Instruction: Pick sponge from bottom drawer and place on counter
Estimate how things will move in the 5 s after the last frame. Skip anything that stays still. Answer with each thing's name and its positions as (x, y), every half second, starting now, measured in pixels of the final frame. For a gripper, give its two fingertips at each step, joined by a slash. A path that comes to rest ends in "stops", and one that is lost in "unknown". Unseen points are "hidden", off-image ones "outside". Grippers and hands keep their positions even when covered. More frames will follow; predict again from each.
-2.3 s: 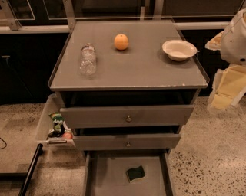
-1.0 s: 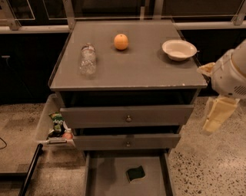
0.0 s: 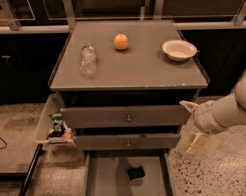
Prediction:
robot gripper: (180, 102)/(188, 153) (180, 105)/(187, 155) (177, 113)/(182, 161) (173, 124)/(175, 168) (168, 136)/(169, 176) (167, 140)/(167, 180) (163, 146)/(163, 184) (158, 152)/(157, 187) (153, 155)/(154, 190) (150, 157)/(152, 191) (148, 157)/(149, 190)

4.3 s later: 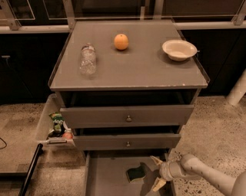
green and yellow sponge: (136, 174) (136, 174) (136, 174) (136, 174) (136, 174) (136, 174) (135, 174) (135, 175) (135, 175) (137, 174) (143, 170)
robot gripper: (151, 157)/(153, 191) (149, 157)/(150, 190) (146, 158)/(146, 190) (143, 159)/(142, 189) (140, 159)/(140, 189) (137, 162)/(137, 187) (135, 165)/(135, 184) (135, 168)/(134, 182) (135, 168)/(134, 182) (137, 167)/(137, 181) (144, 163)/(144, 178)

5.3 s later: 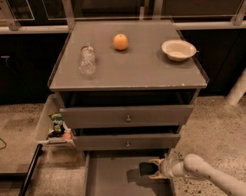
green and yellow sponge: (149, 169) (154, 171) (158, 170) (158, 169) (165, 152) (173, 135) (179, 127) (178, 127) (178, 116) (172, 96) (161, 80)
robot gripper: (150, 161)/(150, 177) (155, 161)/(155, 179) (158, 160)/(160, 179) (157, 158)/(160, 177) (164, 141)/(167, 160) (172, 123)/(177, 143) (178, 116)/(185, 136) (176, 115)/(184, 135) (175, 104)/(184, 124) (169, 83)/(179, 103) (157, 69)/(169, 88)

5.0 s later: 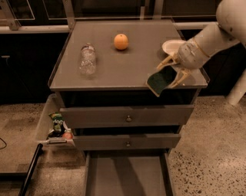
green and yellow sponge: (161, 80) (160, 68) (161, 64) (155, 59) (150, 53) (147, 52) (145, 57) (143, 61) (143, 62) stops
robot gripper: (157, 69)/(169, 88) (155, 57)/(167, 76) (157, 52)/(170, 71) (152, 47)/(161, 67) (150, 41)/(156, 62) (148, 40)/(152, 61) (145, 46)/(150, 65) (143, 50)/(148, 68) (143, 51)/(148, 69) stops

